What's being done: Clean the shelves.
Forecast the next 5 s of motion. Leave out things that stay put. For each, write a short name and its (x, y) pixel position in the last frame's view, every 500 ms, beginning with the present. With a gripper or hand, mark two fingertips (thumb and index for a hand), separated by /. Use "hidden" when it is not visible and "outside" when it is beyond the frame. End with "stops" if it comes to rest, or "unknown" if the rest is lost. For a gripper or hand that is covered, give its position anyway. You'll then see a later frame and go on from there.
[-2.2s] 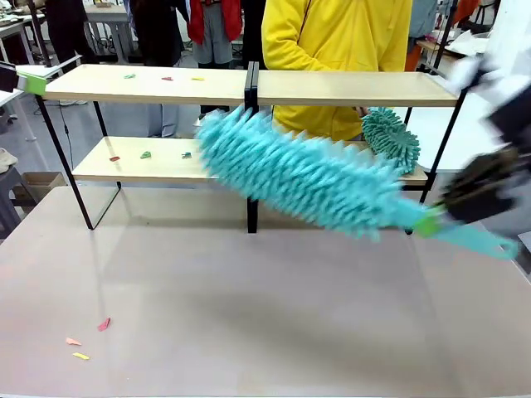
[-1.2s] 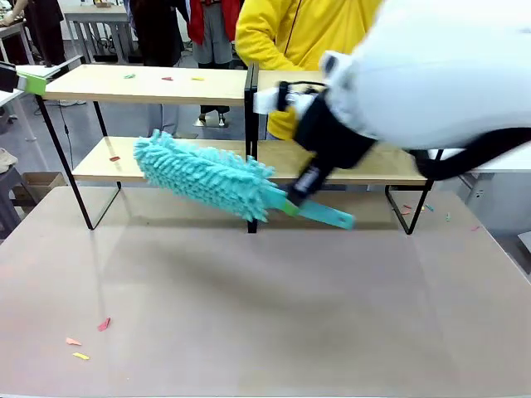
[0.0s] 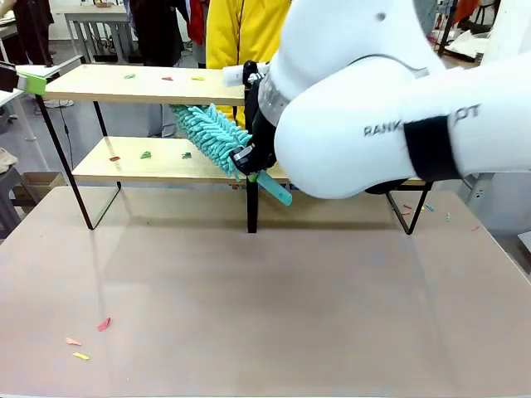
turquoise duster with flat handle: (222, 145) (206, 146) (193, 147) (184, 152) (174, 156) (164, 158) (152, 159) (149, 180) (165, 219) (203, 193) (346, 142)
fluffy turquoise duster: hidden hidden hidden hidden hidden (198, 38) (160, 43) (124, 43) (97, 44) (93, 11) (125, 107)
red paper scrap: (114, 158) (114, 158) (114, 158) (114, 158) (114, 158) (114, 158) (106, 162) (77, 193) (40, 254) (32, 266) (32, 266)
green paper scrap: (146, 155) (146, 155) (146, 155) (136, 160) (127, 165) (121, 168) (121, 168) hidden hidden (139, 222) (139, 222)
blue-green paper scrap: (187, 155) (187, 155) hidden hidden hidden hidden hidden hidden (149, 280) stops
red paper scrap: (168, 79) (168, 79) (168, 79) (168, 79) (168, 79) (164, 79) (137, 77) (106, 75) hidden (29, 222) (29, 222)
hand on the left: outside outside (217, 23)/(216, 33) (214, 17)/(209, 27) (211, 12)/(203, 22) (200, 8)/(189, 16) (175, 9)/(164, 10) (151, 10)/(140, 9) (131, 10)/(122, 10) (123, 4)/(118, 7) (147, 90)/(143, 97)
robot's right gripper: (254, 173)/(249, 175) (229, 176)/(224, 177) (218, 172)/(212, 173) (202, 191)/(197, 192) (204, 187)/(199, 188) (203, 177)/(198, 178) (184, 178)/(179, 179) (203, 212)/(199, 213) (261, 213)/(260, 212) (287, 198)/(286, 197) (437, 177)/(438, 176)

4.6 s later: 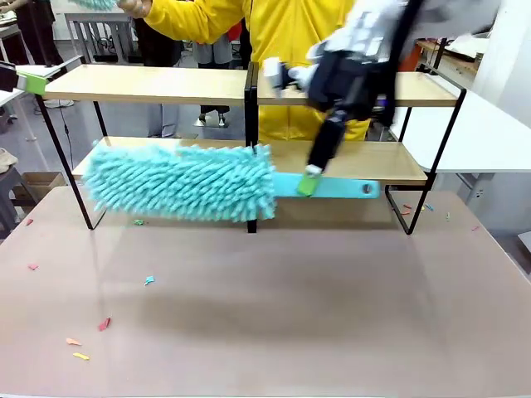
turquoise duster with flat handle: (212, 184) (380, 131) (471, 44) hidden hidden hidden (494, 66) (480, 247) (455, 294) (411, 305) (392, 303)
fluffy turquoise duster: (93, 3) (133, 133) hidden hidden hidden hidden hidden hidden hidden hidden hidden
hand on the left: (122, 3)/(118, 6) (153, 112)/(149, 120) outside outside outside outside outside outside outside outside outside
robot's left gripper: (45, 88)/(15, 70) (45, 88)/(15, 70) (46, 88)/(15, 70) (45, 88)/(15, 70) (46, 88)/(15, 70) (46, 88)/(15, 70) (60, 154)/(56, 152) (49, 196)/(48, 222) (25, 187)/(29, 211) stops
robot's right gripper: (306, 193)/(305, 192) (445, 181)/(445, 180) (492, 104)/(493, 101) outside outside outside outside outside outside (494, 323)/(493, 320) (517, 246)/(515, 229)

